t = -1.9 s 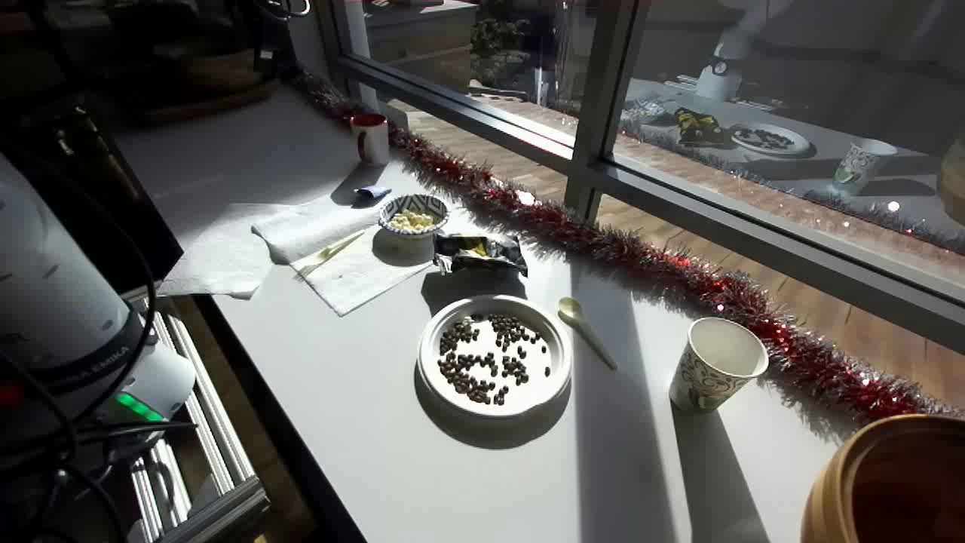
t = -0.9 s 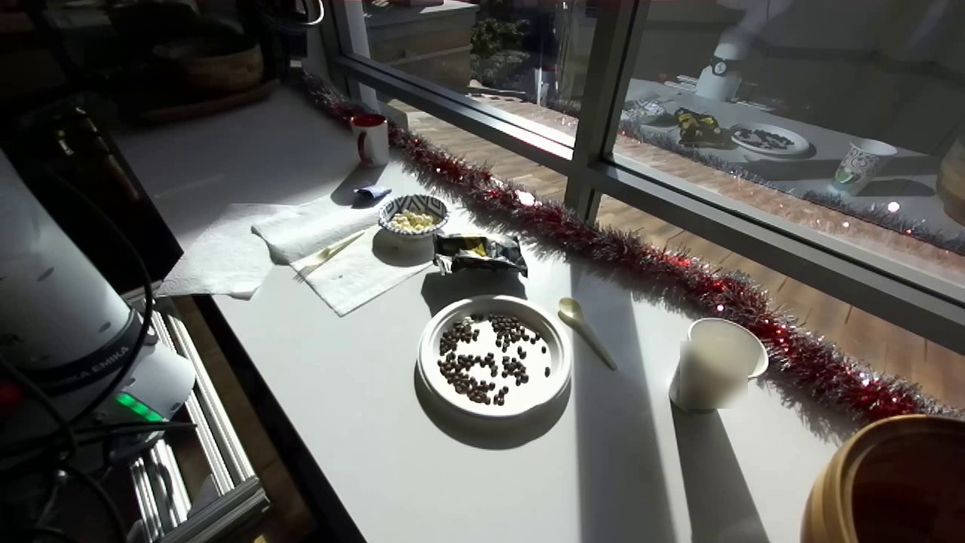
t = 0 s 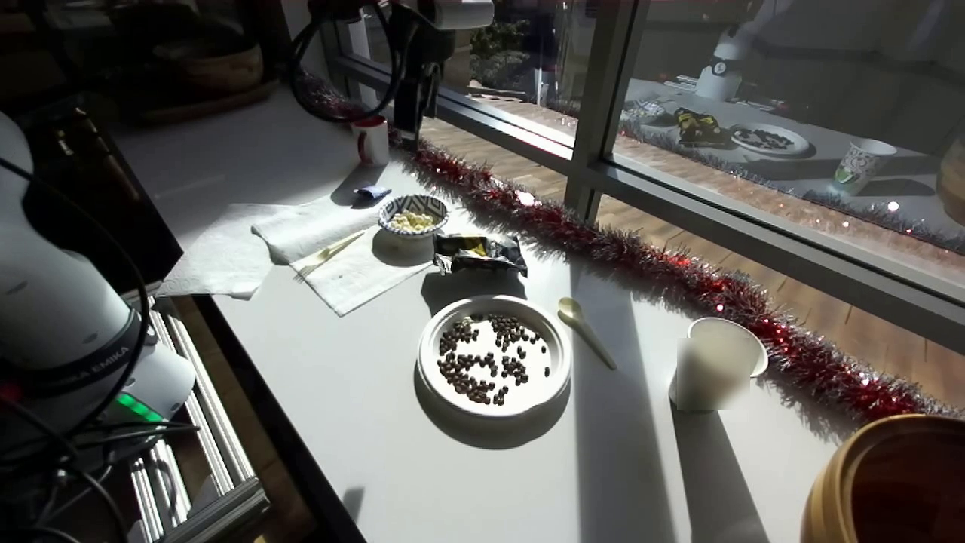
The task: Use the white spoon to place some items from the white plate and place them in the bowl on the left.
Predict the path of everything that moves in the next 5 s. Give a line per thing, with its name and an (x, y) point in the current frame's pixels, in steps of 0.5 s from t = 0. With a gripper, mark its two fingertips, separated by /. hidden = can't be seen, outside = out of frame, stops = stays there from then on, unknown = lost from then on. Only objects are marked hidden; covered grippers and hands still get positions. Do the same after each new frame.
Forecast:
white plastic spoon: (585, 330) (585, 330) (585, 330) (585, 330) (585, 330) (585, 330) (585, 330) (585, 330) (591, 324) (606, 310) (582, 314)
gripper: (411, 150)/(428, 119) (485, 231)/(517, 192) (523, 271)/(561, 228) (524, 268)/(564, 228) (554, 285)/(596, 253) (588, 316)/(610, 302) (589, 333)/(609, 322) (580, 337)/(601, 327) (589, 343)/(602, 337) (605, 334)/(611, 331) (603, 322)/(608, 317)

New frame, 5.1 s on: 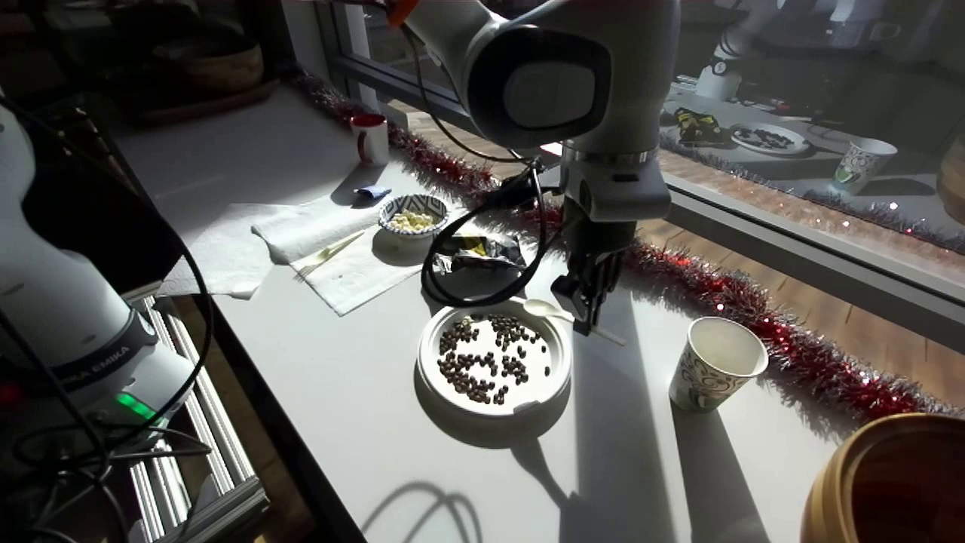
white plastic spoon: (570, 318) (532, 324) (522, 339) (511, 345) (510, 335) (510, 333) stops
gripper: (585, 331)/(591, 327) (544, 337)/(549, 332) (539, 350)/(543, 346) (523, 353)/(527, 349) (523, 344)/(526, 340) (524, 342)/(528, 338) (519, 336)/(523, 332) (520, 330)/(523, 326) (516, 326)/(520, 322) (511, 334)/(515, 330) (513, 339)/(517, 335)

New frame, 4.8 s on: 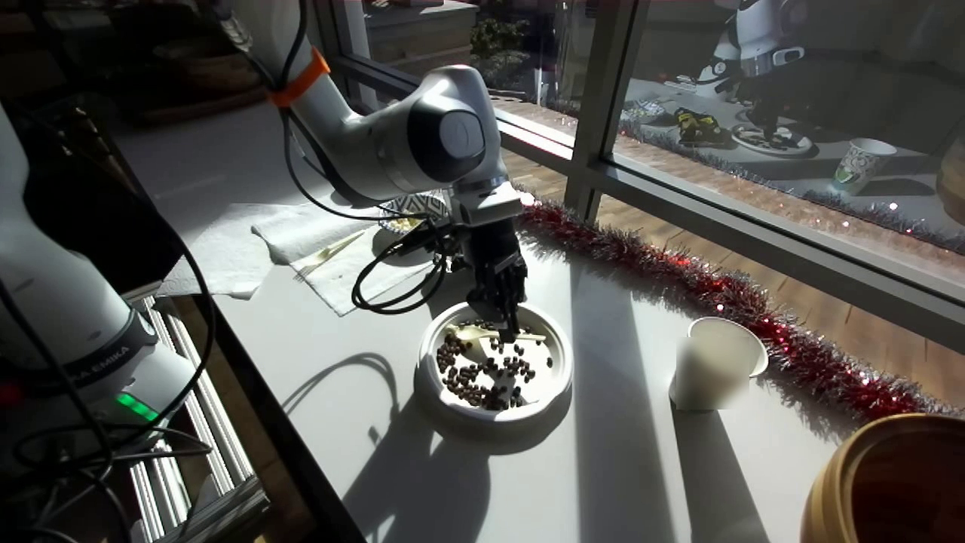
white plastic spoon: (499, 333) (510, 325) (510, 323) (506, 322) (502, 322) (496, 326) (495, 325) (494, 325) (493, 323) (493, 304) (474, 265)
gripper: (510, 340)/(514, 336) (527, 327)/(529, 323) (527, 320)/(528, 316) (523, 321)/(524, 316) (516, 320)/(517, 316) (509, 323)/(510, 319) (507, 318)/(508, 313) (506, 324)/(507, 319) (503, 331)/(503, 325) (510, 310)/(511, 304) (492, 268)/(494, 263)

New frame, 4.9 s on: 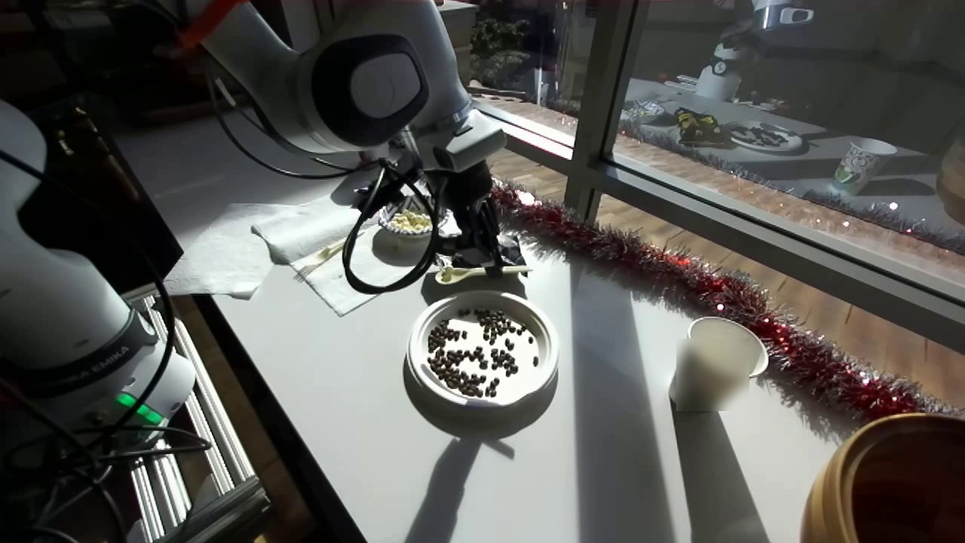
white plastic spoon: (480, 273) (439, 215) (418, 184) (436, 176) (445, 172) (445, 172) (434, 196) (414, 222) (388, 239) (392, 238) (389, 251)
gripper: (498, 276)/(499, 271) (452, 216)/(454, 212) (427, 185)/(428, 181) (441, 174)/(443, 170) (453, 167)/(454, 163) (452, 166)/(454, 162) (451, 176)/(453, 173) (428, 226)/(430, 222) (403, 240)/(404, 237) (406, 243)/(407, 240) (400, 256)/(401, 252)

